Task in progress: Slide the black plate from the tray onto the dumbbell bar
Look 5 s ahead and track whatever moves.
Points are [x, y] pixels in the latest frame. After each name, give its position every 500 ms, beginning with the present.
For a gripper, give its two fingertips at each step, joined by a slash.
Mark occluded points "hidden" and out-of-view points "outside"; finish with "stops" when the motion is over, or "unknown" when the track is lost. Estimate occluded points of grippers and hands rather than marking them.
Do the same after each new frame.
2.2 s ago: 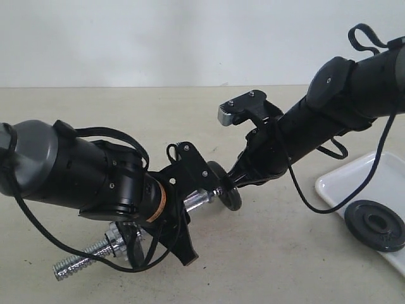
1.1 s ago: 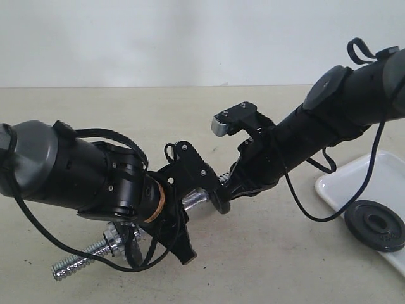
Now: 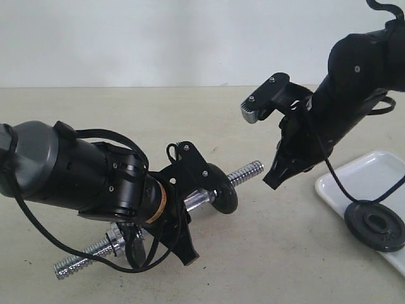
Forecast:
robot's right gripper: [282, 170]/[282, 170] [336, 153]/[336, 153] [373, 186]/[373, 186] [380, 236]/[380, 236] [376, 259]/[376, 259] [349, 278]/[373, 248] [347, 268]/[369, 236] [352, 260]/[375, 229] [352, 262]/[372, 231] [362, 272]/[378, 240] [355, 259]/[370, 228]

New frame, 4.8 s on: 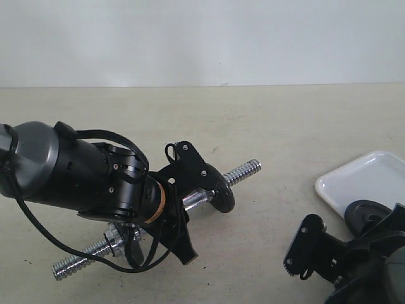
robot's right gripper: [364, 263]/[380, 232] [343, 253]/[357, 222] [355, 247]/[373, 218] [353, 241]/[366, 219] [352, 241]/[365, 219] [352, 241]/[365, 219] [355, 242]/[369, 221] [360, 236]/[365, 229] [361, 235]/[366, 228] [358, 225]/[365, 218] [364, 207]/[371, 202]

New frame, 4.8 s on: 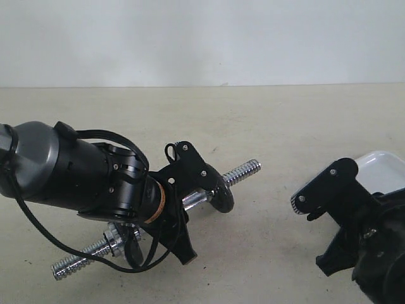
robot's right gripper: [362, 210]/[368, 205] [369, 210]/[376, 205] [377, 209]/[384, 205] [363, 204]/[364, 204] [378, 201]/[378, 201] [369, 224]/outside [361, 189]/[400, 171] [398, 202]/outside [389, 210]/outside [370, 225]/outside [368, 232]/outside

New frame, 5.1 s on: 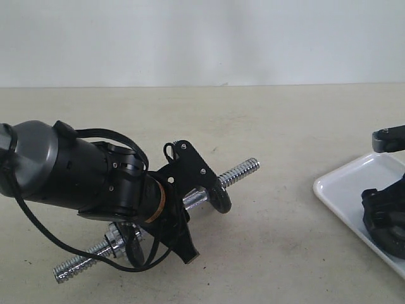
black weight plate: [394, 232] [394, 232] [394, 232] [393, 232] [392, 231] [389, 231] [385, 230] [384, 228] [387, 222] [382, 201] [345, 175]
robot's right gripper: [369, 230]/outside [377, 231]/outside [376, 236]/outside [367, 241]/outside [362, 238]/outside [360, 238]/outside [360, 238]/outside [358, 233]/outside [358, 228]/outside [355, 202]/outside [313, 172]/[357, 170]

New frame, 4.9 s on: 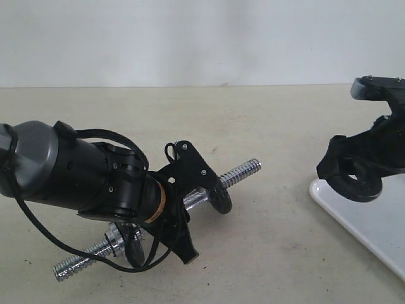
black weight plate: [353, 177] [312, 165] [283, 157] [276, 146] [272, 132] [270, 124] [269, 121] [269, 117] [268, 118] stops
chrome dumbbell bar with plates: [158, 218] [160, 207] [162, 199] [162, 194] [162, 191] [162, 190] stops
robot's left gripper: [172, 211]/[180, 224] [172, 203]/[180, 216] [169, 185]/[177, 199] [167, 186]/[176, 199] [167, 180]/[176, 193] [167, 180]/[176, 193] [166, 179]/[175, 193] [168, 177]/[176, 191] stops
robot's right gripper: [320, 176]/[368, 176] [288, 165]/[320, 153] [264, 167]/[282, 150] [258, 148]/[271, 129] [256, 142]/[271, 123] [251, 127]/[262, 111] [269, 112]/[281, 102] [258, 115]/[271, 108] [252, 119]/[265, 113] stops

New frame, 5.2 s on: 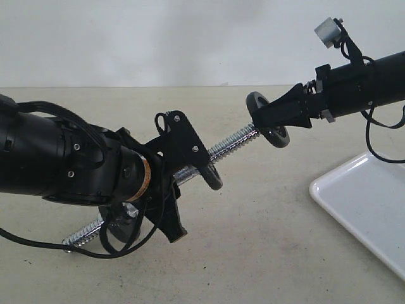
black weight plate: [268, 120] [268, 120] [267, 120] [266, 119] [270, 117] [272, 115] [258, 120] [251, 118] [235, 121] [227, 118] [216, 115]
chrome dumbbell bar with plates: [162, 187] [162, 187] [162, 187] [161, 186] [160, 186] [159, 186] [158, 184] [152, 181] [142, 183] [141, 177] [138, 170]
robot's left gripper: [167, 176]/[175, 190] [167, 176]/[175, 190] [166, 176]/[174, 190] [165, 176]/[173, 189] [164, 175]/[172, 189] [162, 175]/[171, 189] [164, 171]/[172, 185] [158, 167]/[166, 181] [148, 169]/[156, 183] [146, 160]/[155, 173] [157, 152]/[167, 166]
robot's right gripper: [252, 119]/[265, 115] [252, 119]/[265, 114] [252, 119]/[265, 114] [251, 120]/[264, 114] [251, 119]/[264, 112] [257, 115]/[270, 109] [245, 121]/[257, 115] [231, 121]/[245, 116] [215, 125]/[231, 118] [212, 117]/[229, 115] [189, 143]/[206, 133]

